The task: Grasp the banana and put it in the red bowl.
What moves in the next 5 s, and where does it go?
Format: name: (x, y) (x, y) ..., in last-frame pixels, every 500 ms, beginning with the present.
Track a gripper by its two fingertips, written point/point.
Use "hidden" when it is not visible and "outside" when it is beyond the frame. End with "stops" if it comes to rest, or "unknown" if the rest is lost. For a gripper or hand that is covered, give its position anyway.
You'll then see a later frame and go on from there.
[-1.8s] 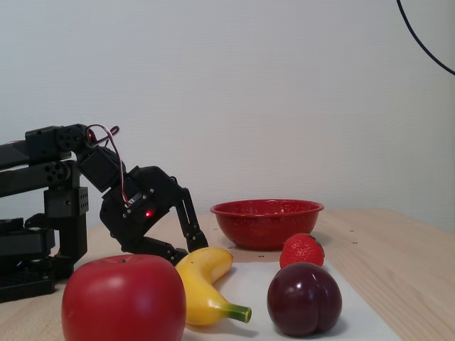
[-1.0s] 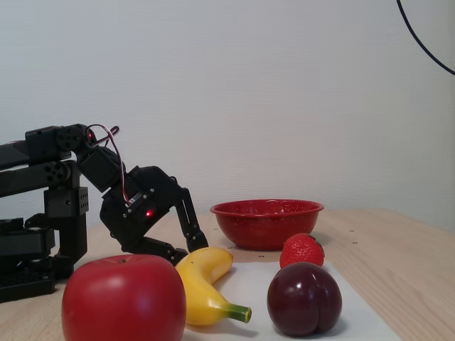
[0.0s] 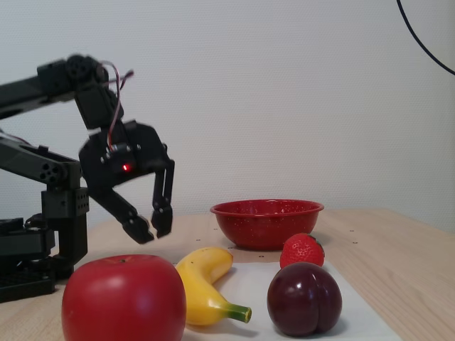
yellow banana: (204, 286) (204, 286) (204, 286) (204, 286) (204, 286) (204, 286) (204, 282) (201, 266) (198, 249) (201, 221) (223, 151)
dark purple plum: (304, 299) (304, 299) (304, 299) (304, 299) (304, 299) (304, 299) (308, 297) (325, 289) (343, 280) (353, 271) (337, 262)
black robot gripper: (147, 242)/(161, 237) (139, 216)/(157, 214) (144, 222)/(168, 222) (143, 239)/(205, 237) (135, 264)/(231, 259) (131, 282)/(235, 280) (134, 293)/(235, 293) (145, 292)/(219, 292) (156, 292)/(204, 291) (170, 278)/(197, 278) (198, 218)/(224, 217)

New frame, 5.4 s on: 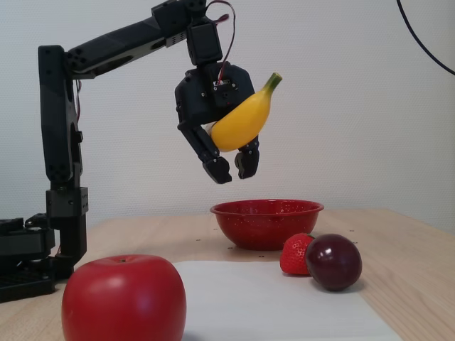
yellow banana: (242, 119) (251, 119) (262, 157) (274, 195) (270, 203) (260, 203) stops
dark purple plum: (333, 262) (345, 263) stops
black robot gripper: (225, 183)/(245, 178) (240, 173)/(254, 165) (241, 186)/(261, 172) (243, 200)/(267, 179) (240, 191)/(257, 179) (226, 177)/(237, 171) (205, 192)/(217, 184) (194, 228)/(208, 219) (193, 247)/(206, 237) (192, 265)/(205, 256) (192, 273)/(203, 263)

